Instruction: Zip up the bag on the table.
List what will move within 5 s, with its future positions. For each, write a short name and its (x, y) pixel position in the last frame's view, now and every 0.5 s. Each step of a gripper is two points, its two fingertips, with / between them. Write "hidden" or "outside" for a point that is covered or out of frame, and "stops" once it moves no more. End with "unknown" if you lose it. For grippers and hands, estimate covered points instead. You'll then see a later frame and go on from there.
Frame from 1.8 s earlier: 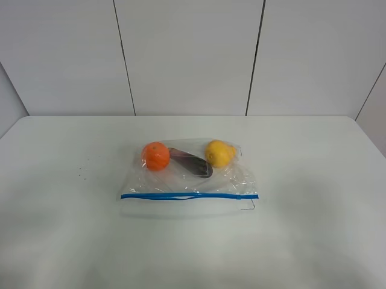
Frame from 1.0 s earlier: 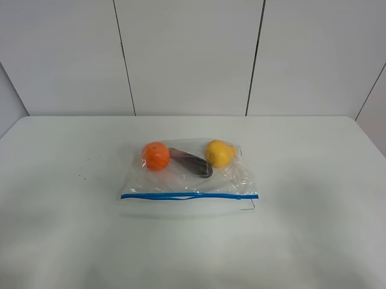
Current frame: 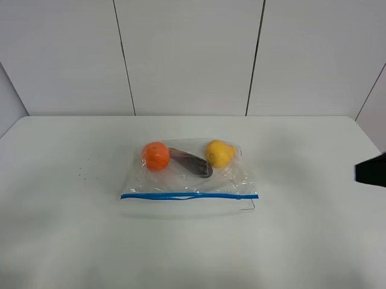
right gripper: (356, 173)/(371, 179) (270, 192)/(298, 196) (267, 175)/(278, 195) (260, 174)/(272, 194) (253, 173)/(266, 193) (248, 171)/(260, 192) (238, 173)/(251, 192) (234, 173)/(246, 193) (235, 177)/(243, 189) (238, 182)/(241, 186) (236, 180)/(238, 183)

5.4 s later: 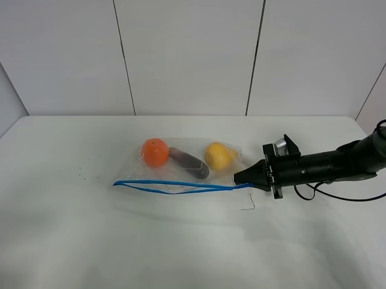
orange: (155, 152) (161, 152) (163, 153) (163, 154) (163, 154) (163, 154) (163, 155) stops
purple eggplant: (189, 163) (193, 166) (195, 167) (195, 167) (195, 167) stops
yellow pear: (220, 156) (226, 160) (228, 163) (228, 164) (228, 165) (228, 165) (228, 165) (228, 165) (228, 166) (228, 166) hidden
left gripper: outside outside outside outside outside outside outside (121, 86)/(139, 149) (208, 144)/(205, 188) (229, 155)/(227, 197) (235, 153)/(234, 187)
right gripper: (235, 178)/(236, 181) (238, 160)/(239, 163) (239, 159)/(240, 162) (239, 159)/(240, 162) (239, 160)/(240, 163) (239, 160)/(240, 163) (239, 160)/(240, 163) (239, 162)/(240, 165) (239, 164)/(241, 167) stops

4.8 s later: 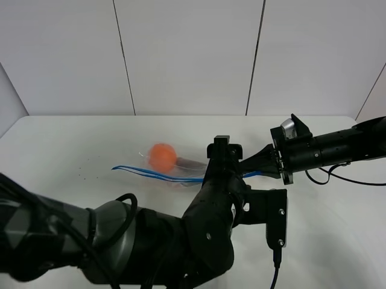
left gripper: (235, 148)/(234, 190) (234, 159)/(233, 184) (233, 170)/(233, 179) (233, 172)/(233, 176) (234, 173)/(234, 177) (232, 172)/(232, 176) (232, 173)/(232, 176) (232, 173)/(232, 176) (221, 172)/(221, 176) (189, 179)/(189, 182) (162, 171)/(162, 175)

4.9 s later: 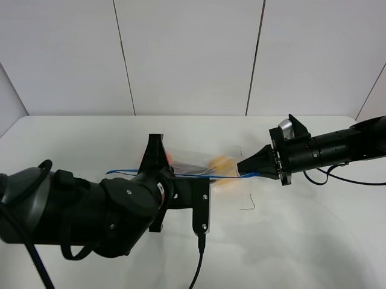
left gripper: (167, 172)/(167, 176) (146, 169)/(146, 172) (125, 165)/(125, 169) (117, 163)/(117, 167) (115, 161)/(115, 165) (109, 146)/(115, 182) (99, 137)/(112, 181) (99, 125)/(116, 173) (101, 53)/(122, 94) (103, 5)/(125, 41) outside

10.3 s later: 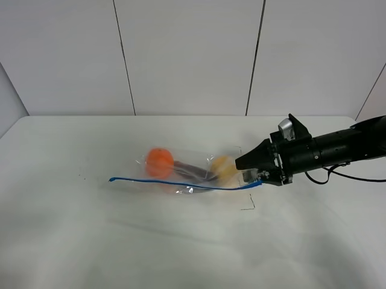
clear zip bag with blue zipper: (186, 173) (188, 180) (190, 187) stops
right gripper: (236, 164)/(244, 177) (244, 166)/(263, 181) (259, 178)/(286, 186) (326, 156)/(368, 156) (349, 138)/(384, 148) (355, 132)/(384, 148) outside outside outside outside outside

